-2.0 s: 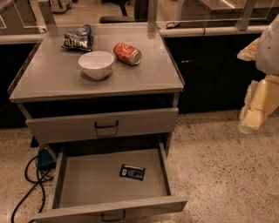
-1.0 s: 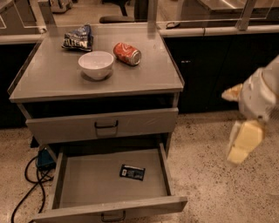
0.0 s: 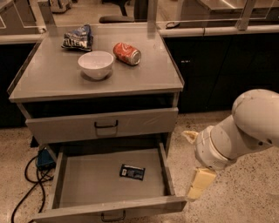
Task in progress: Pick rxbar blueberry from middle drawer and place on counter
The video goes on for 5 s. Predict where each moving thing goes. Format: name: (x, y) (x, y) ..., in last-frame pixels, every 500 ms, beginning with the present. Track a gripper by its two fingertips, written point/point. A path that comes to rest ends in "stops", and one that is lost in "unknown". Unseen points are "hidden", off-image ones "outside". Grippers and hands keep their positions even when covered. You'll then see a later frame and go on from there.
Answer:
robot gripper: (190, 199)/(183, 133) (185, 203)/(181, 139) (166, 196)/(167, 139) (164, 191)/(168, 134) (163, 192)/(168, 137) (157, 204)/(160, 155) (145, 212)/(149, 167) (143, 212)/(147, 167) (138, 203)/(142, 160) (132, 191)/(135, 150) (129, 193)/(131, 153)

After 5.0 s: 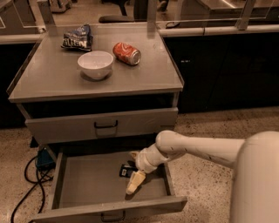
robot gripper: (129, 193)/(131, 153) (122, 192)/(124, 155) (123, 191)/(126, 155) (126, 197)/(135, 161) (126, 199)/(137, 166) (121, 198)/(135, 164) (119, 195)/(136, 160) (116, 196)/(132, 161) (115, 196)/(129, 162) (117, 189)/(128, 162) (117, 186)/(128, 162)

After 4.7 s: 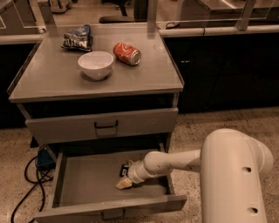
dark blue rxbar: (133, 172) (133, 172) (131, 176) (130, 181) (126, 180) (122, 163) (122, 156) (126, 156) (129, 154) (127, 145) (122, 128)
robot gripper: (117, 187)/(128, 162) (117, 186)/(128, 162) (118, 184)/(125, 167) (119, 181)/(122, 173) (117, 176)/(119, 171) (113, 159)/(114, 155) (112, 151)/(113, 147) (115, 150)/(117, 146) (118, 148)/(120, 143) (116, 139)/(118, 135) (109, 124)/(111, 119)

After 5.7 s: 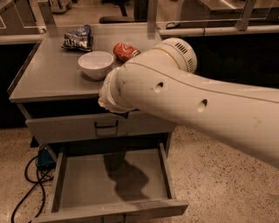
dark blue rxbar: (116, 107) (119, 101) (134, 83) (147, 54) (151, 43) (145, 46) (144, 49) (145, 53) (147, 57) stops
robot gripper: (100, 104)/(102, 98) (105, 98)/(107, 93) (119, 78)/(122, 73) (133, 48)/(135, 44) (135, 35)/(137, 31) (131, 38)/(133, 35) (132, 43)/(133, 40) (135, 48)/(136, 44) (138, 52)/(139, 49) stops

